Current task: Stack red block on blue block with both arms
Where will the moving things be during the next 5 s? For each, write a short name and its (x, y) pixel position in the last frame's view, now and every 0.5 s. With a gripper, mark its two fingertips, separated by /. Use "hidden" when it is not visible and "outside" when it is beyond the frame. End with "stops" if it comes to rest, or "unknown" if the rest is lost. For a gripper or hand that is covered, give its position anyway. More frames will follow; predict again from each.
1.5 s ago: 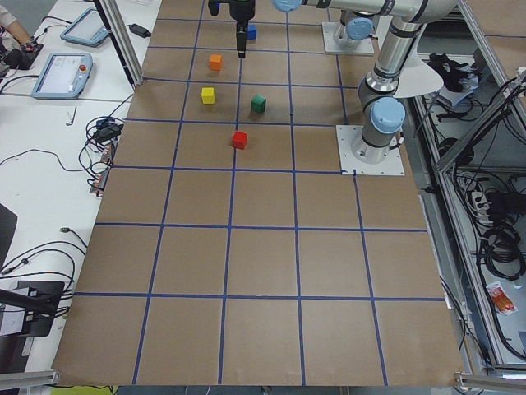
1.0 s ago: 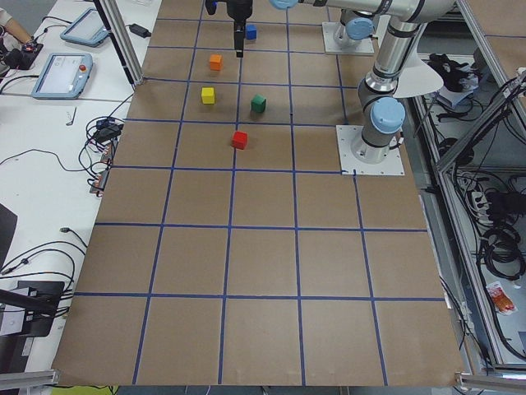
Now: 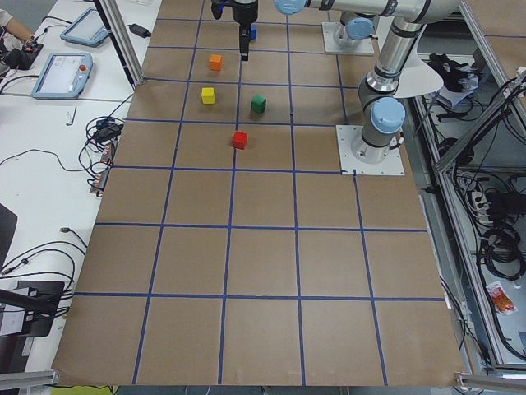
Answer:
red block: (239, 140) (239, 140) (239, 140) (239, 140) (239, 138) (236, 125) (234, 111) (238, 93) (242, 76) (242, 76) (241, 81)
robot's left gripper: (245, 61)/(247, 44) (237, 79)/(241, 63) (228, 108)/(233, 92) (229, 134)/(236, 118) (233, 145)/(241, 130) (234, 144)/(238, 135) (228, 110)/(230, 101) (234, 73)/(236, 64) (241, 75)/(243, 68) (244, 84)/(246, 75) (234, 78)/(237, 64)

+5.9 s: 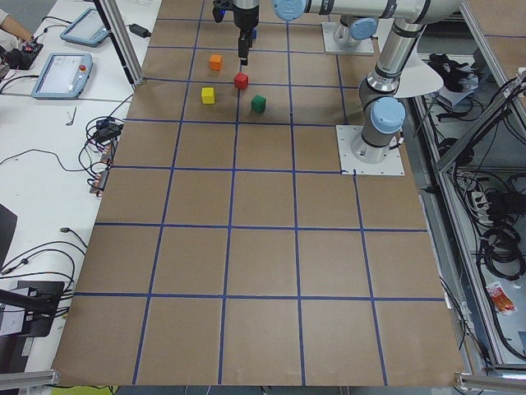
red block: (241, 81) (241, 81) (241, 81) (241, 81) (240, 79) (238, 77) (234, 64) (233, 36) (236, 7) hidden hidden
robot's right gripper: (243, 20)/(245, 10) (236, 43)/(241, 33) (236, 65)/(243, 55) (241, 78)/(247, 68) (242, 83)/(249, 73) (243, 83)/(246, 77) (235, 68)/(238, 62) (234, 29)/(237, 23) (241, 8)/(242, 1) (250, 7)/(248, 2) (251, 17)/(250, 11)

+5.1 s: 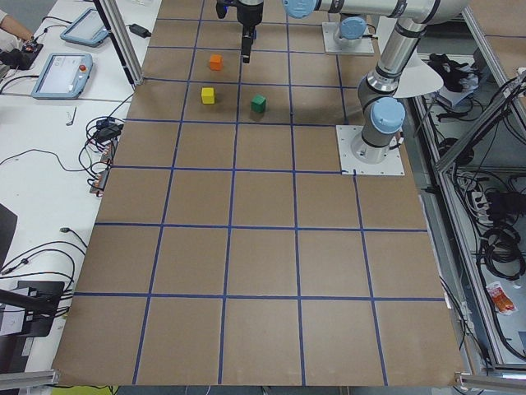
robot's right gripper: (251, 18)/(250, 12) (254, 23)/(252, 17) (257, 25)/(255, 20) (257, 25)/(255, 19) (257, 25)/(255, 19) (257, 25)/(255, 17) (255, 20)/(253, 11) outside outside outside outside

